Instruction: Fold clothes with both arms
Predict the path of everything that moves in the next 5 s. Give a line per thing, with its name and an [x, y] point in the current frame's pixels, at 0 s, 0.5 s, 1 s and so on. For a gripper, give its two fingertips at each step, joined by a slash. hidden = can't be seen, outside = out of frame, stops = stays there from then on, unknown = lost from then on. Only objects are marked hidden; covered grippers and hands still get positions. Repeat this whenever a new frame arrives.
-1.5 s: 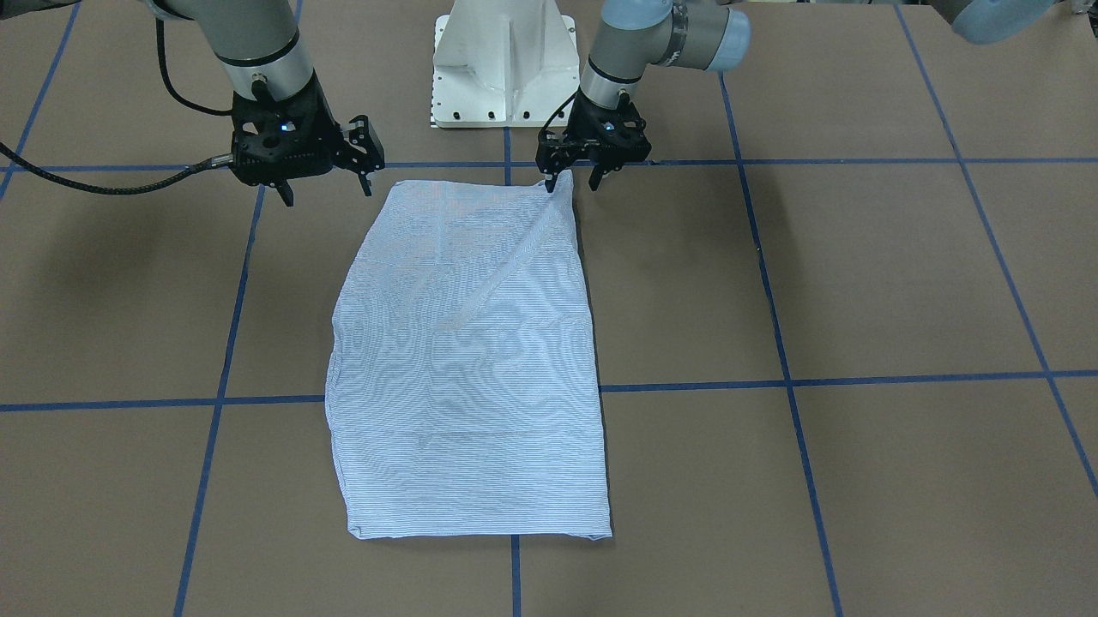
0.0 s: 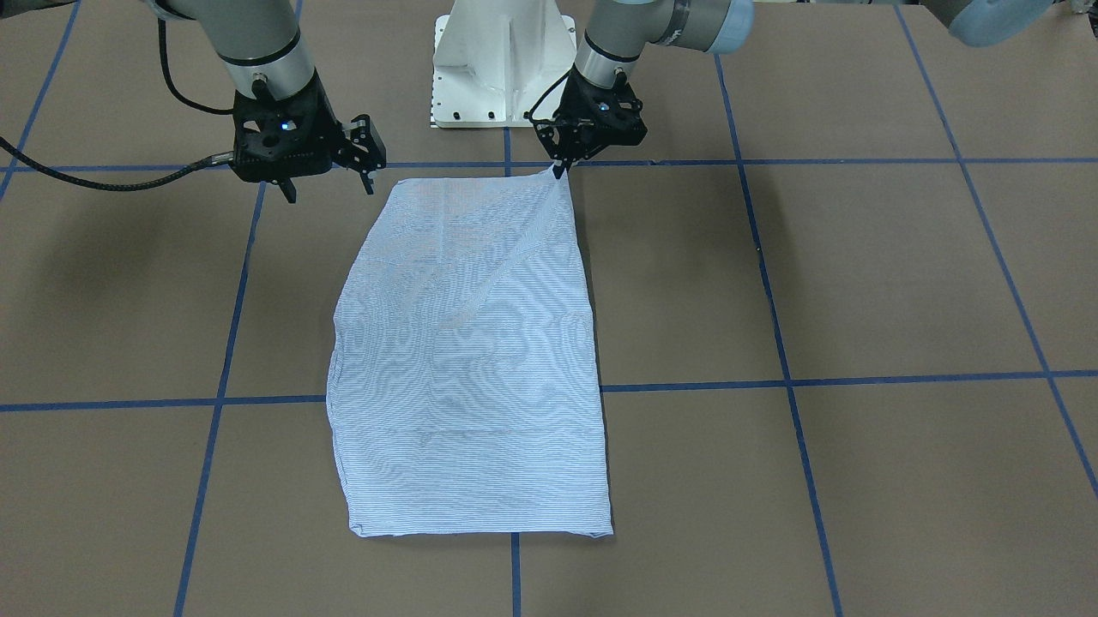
robot's right gripper: [375, 187]/[306, 195] [429, 172]/[367, 171] [440, 185]/[387, 171] [440, 201]/[392, 182] [435, 196]/[388, 176] [436, 195]/[389, 174] [437, 197]/[390, 177] [436, 200]/[389, 179] [436, 199]/[391, 179] [428, 199]/[399, 186] [427, 199]/[401, 188]

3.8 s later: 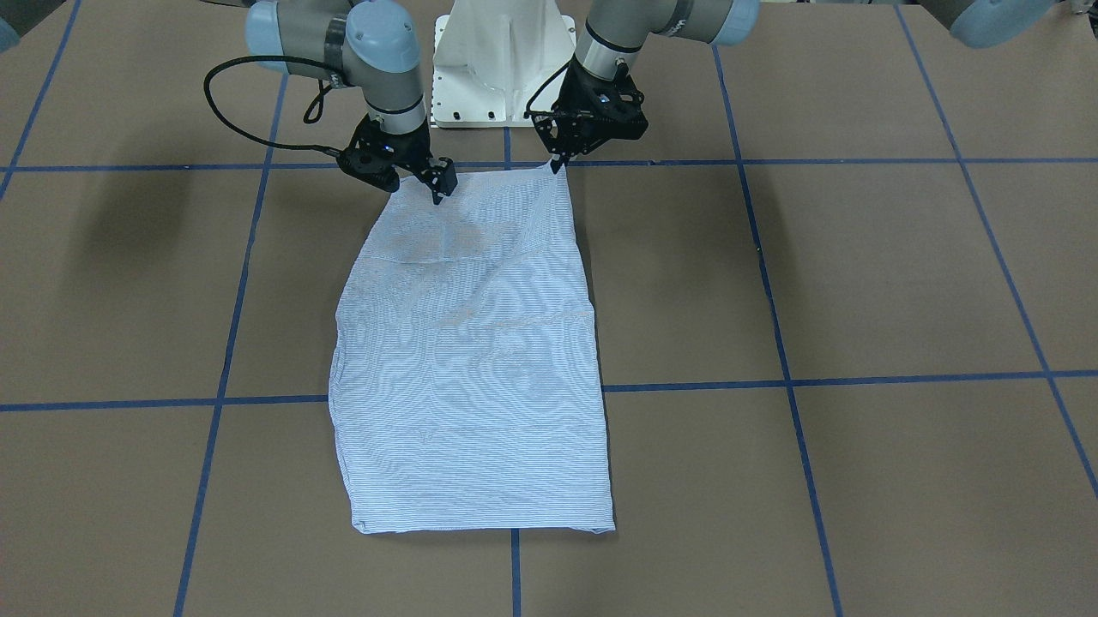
light blue striped garment: [472, 358] [472, 358] [472, 358] [473, 355] [475, 350] [477, 344] [481, 297] [485, 240] [490, 208] [493, 214] [494, 238]
robot's left gripper: [556, 172]/[555, 172] [556, 172]/[555, 172] [557, 173]/[556, 173] [557, 173]/[556, 173] [557, 174]/[556, 174] [557, 161]/[556, 161] [564, 120]/[563, 120] [575, 73]/[574, 73] [577, 35]/[577, 35] [579, 51]/[578, 51] [589, 104]/[588, 104]
robot's right gripper: [436, 199]/[390, 179] [430, 198]/[398, 185] [428, 199]/[400, 187] [419, 198]/[411, 194] [420, 196]/[419, 196] [426, 180]/[425, 180] [423, 126]/[422, 126] [420, 66]/[419, 66] [419, 42]/[418, 42] [409, 72]/[408, 72] [399, 141]/[399, 141]

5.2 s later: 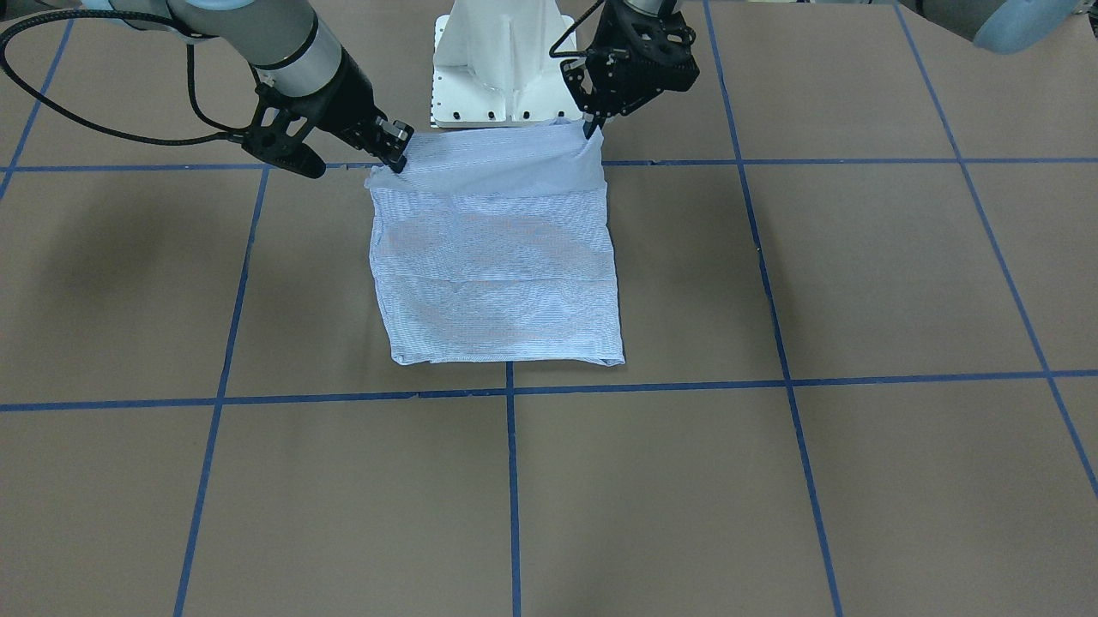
light blue striped garment: [494, 247] [496, 258] [497, 269] [497, 274] stops
robot's left gripper: [590, 134]/[589, 134] [593, 203]/[592, 202] [588, 245]/[587, 245] [589, 292]/[589, 292] [592, 304]/[590, 304] [636, 312]/[582, 310] [668, 316]/[609, 315] [686, 316]/[627, 314] [689, 315]/[630, 313] [688, 313]/[629, 311] [702, 309]/[643, 306]
robot's right gripper: [400, 165]/[399, 164] [414, 223]/[413, 223] [417, 266]/[416, 266] [420, 302]/[419, 302] [420, 319]/[412, 316] [444, 328]/[395, 315] [500, 264]/[441, 257] [527, 267]/[469, 263] [526, 318]/[467, 315] [514, 396]/[449, 395] [496, 414]/[425, 414]

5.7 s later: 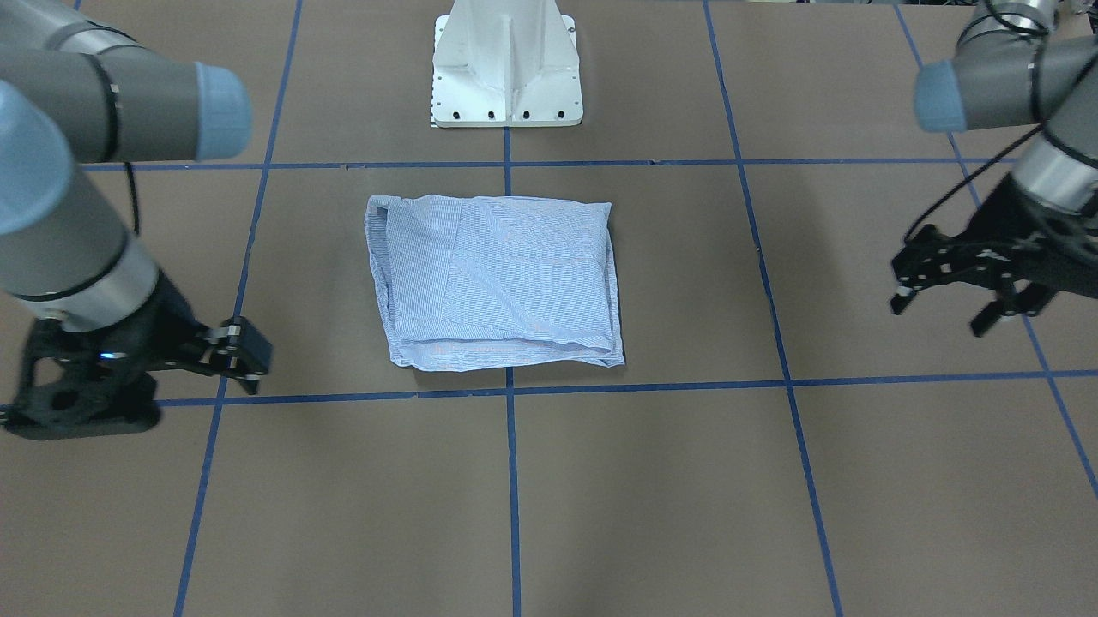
robot's left gripper: [963, 333]/[889, 313] outside/[1092, 297] outside outside outside outside outside outside outside outside outside
robot's right gripper: [257, 384]/[164, 392] outside outside outside outside outside outside stops

